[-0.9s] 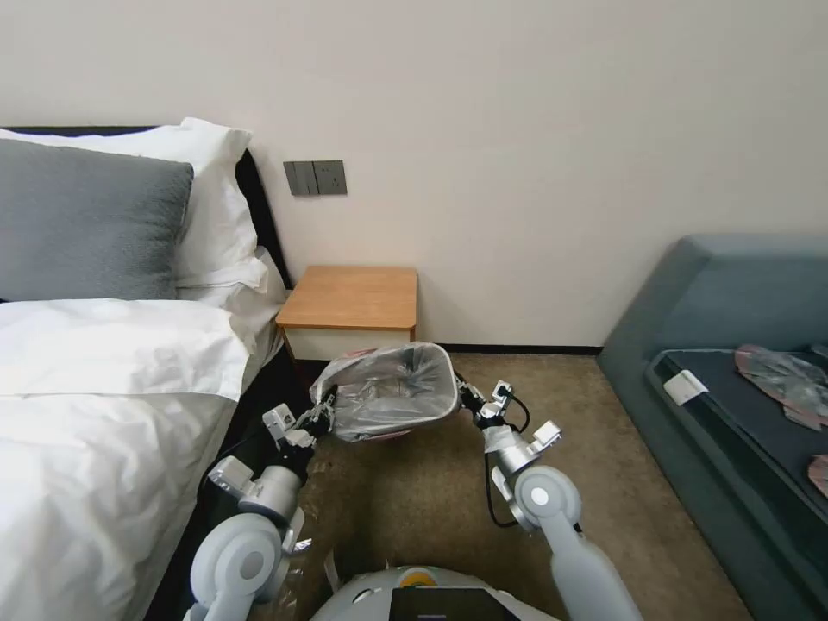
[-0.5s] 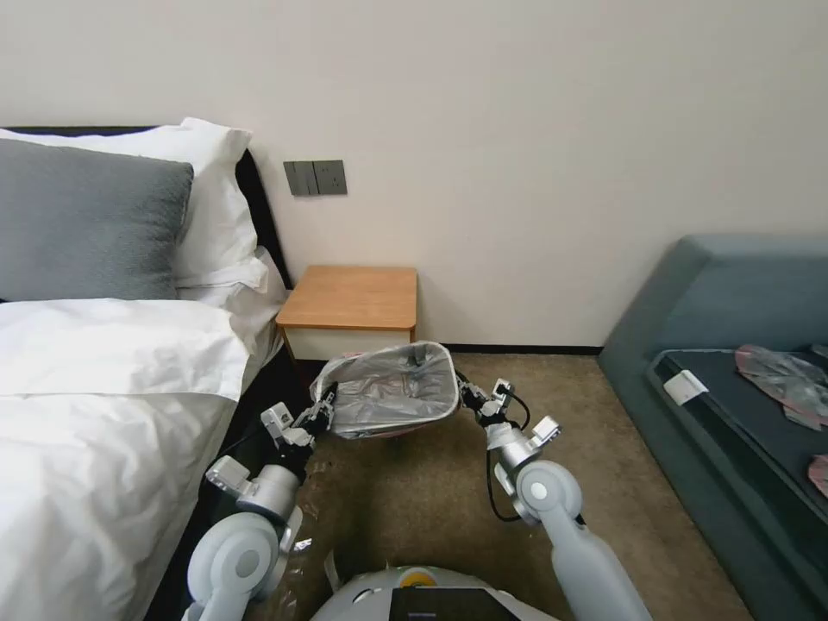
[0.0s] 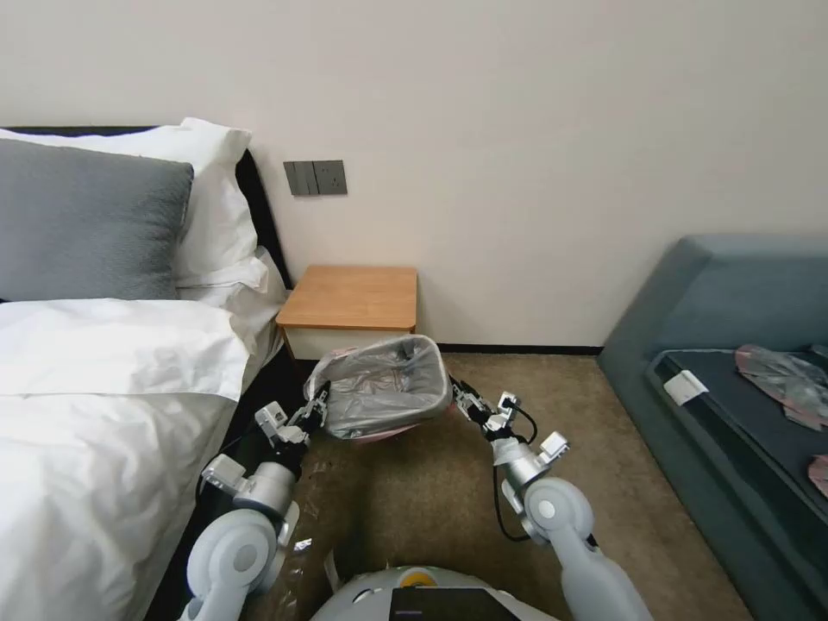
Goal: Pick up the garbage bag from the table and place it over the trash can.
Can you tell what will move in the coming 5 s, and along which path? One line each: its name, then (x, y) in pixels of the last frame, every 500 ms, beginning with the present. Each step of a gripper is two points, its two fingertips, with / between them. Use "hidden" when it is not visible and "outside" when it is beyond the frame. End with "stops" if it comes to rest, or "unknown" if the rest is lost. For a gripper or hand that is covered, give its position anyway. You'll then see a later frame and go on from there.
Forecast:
small green trash can: (380, 391) (373, 397) (386, 410) (391, 413) (392, 412) (396, 411) (396, 411) (393, 414) (389, 416) (386, 418) (389, 441)
translucent plastic garbage bag: (378, 388) (369, 395) (383, 405) (388, 409) (390, 408) (395, 408) (395, 406) (392, 407) (388, 410) (383, 413) (387, 437)
robot's left gripper: (327, 383)/(328, 382) (319, 390)/(320, 389) (333, 393)/(335, 392) (339, 389)/(341, 389) (339, 389)/(341, 389) (345, 387)/(347, 387) (345, 383)/(347, 383) (346, 380)/(348, 381) (346, 380)/(348, 381) (338, 391)/(340, 391) (339, 419)/(341, 419)
robot's right gripper: (461, 383)/(448, 377) (492, 358)/(468, 353) (393, 364)/(368, 392) (365, 401)/(362, 408) (363, 407)/(363, 407) (362, 402)/(362, 403) (367, 399)/(367, 399) (372, 398)/(372, 398) (376, 399)/(376, 399) (374, 399)/(374, 400) (415, 384)/(415, 384)

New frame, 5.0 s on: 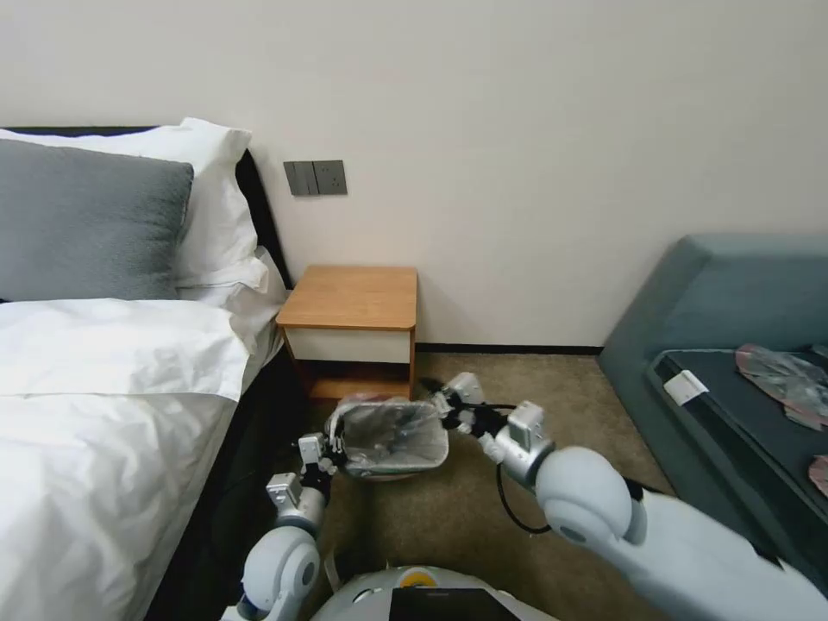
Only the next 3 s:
small green trash can: (389, 441) (401, 463) (414, 471) (413, 468) stops
translucent plastic garbage bag: (387, 437) (399, 458) (411, 466) (411, 464) (412, 462) stops
robot's left gripper: (339, 419)/(341, 419) (352, 445)/(354, 445) (365, 457)/(366, 456) (347, 451)/(366, 449) (318, 433)/(358, 429) (268, 407)/(318, 404) (274, 436)/(326, 437)
robot's right gripper: (415, 384)/(415, 384) (487, 375)/(461, 384) (511, 375)/(459, 388) (509, 378)/(458, 390) (518, 386)/(467, 396) (561, 420)/(507, 421) (573, 452)/(517, 451)

